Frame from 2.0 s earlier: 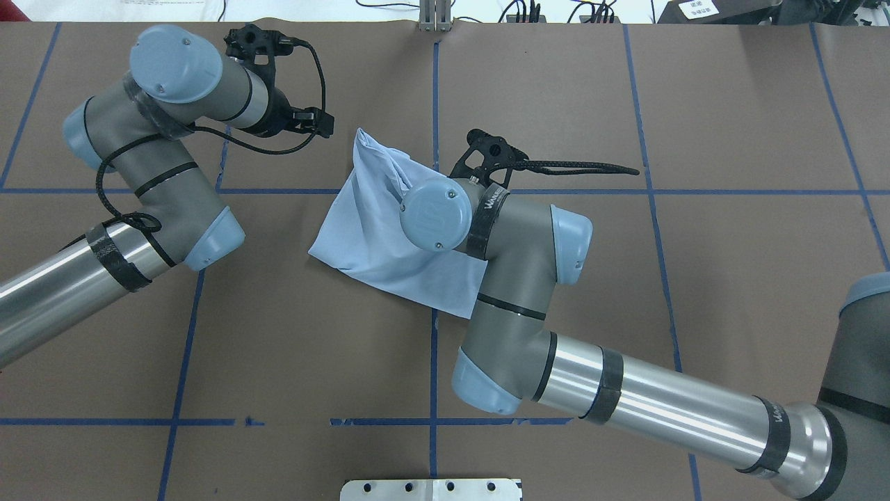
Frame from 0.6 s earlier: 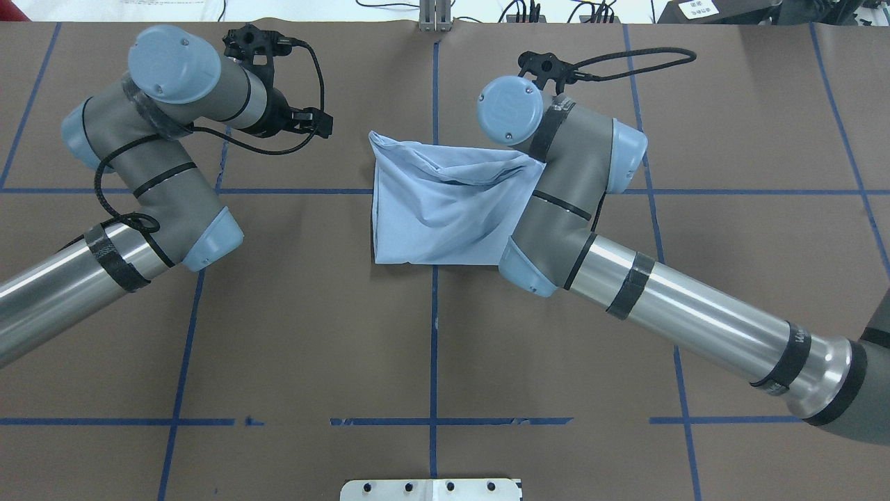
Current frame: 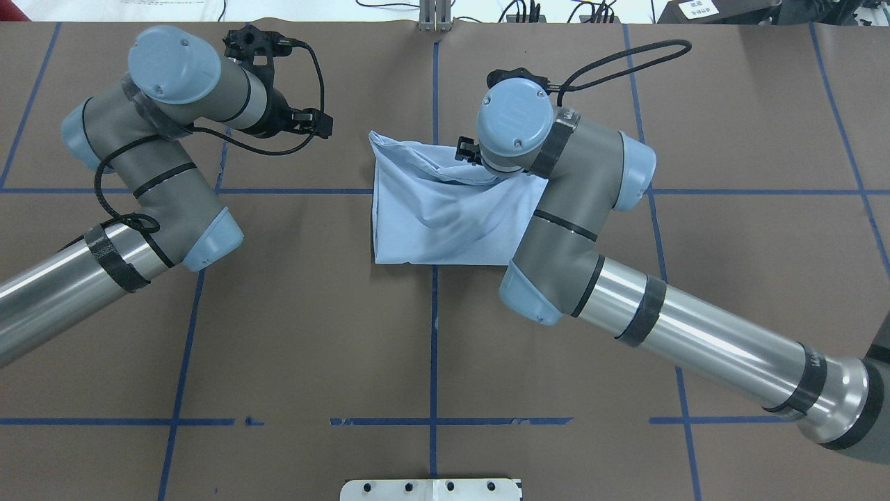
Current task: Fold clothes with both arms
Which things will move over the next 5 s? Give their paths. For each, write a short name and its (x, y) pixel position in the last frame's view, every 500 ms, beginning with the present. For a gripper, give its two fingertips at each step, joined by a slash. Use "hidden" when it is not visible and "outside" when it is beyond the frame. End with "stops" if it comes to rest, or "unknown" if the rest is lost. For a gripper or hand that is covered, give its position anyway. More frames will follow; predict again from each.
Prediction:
light blue folded shirt: (463, 203) (464, 202) (470, 195) stops
robot's left gripper: (278, 130)/(326, 133) (277, 130)/(325, 134) (277, 129)/(325, 133) (276, 130)/(324, 133) (274, 130)/(322, 134) (274, 130)/(323, 133) (248, 134)/(298, 141) (126, 81)/(180, 103) outside outside outside
robot's right gripper: (476, 164)/(526, 172) (460, 217)/(508, 218) (468, 207)/(515, 205) (475, 166)/(522, 164) (481, 153)/(527, 151) (507, 113)/(554, 113) (572, 82)/(624, 78) (754, 64)/(808, 50) outside outside outside

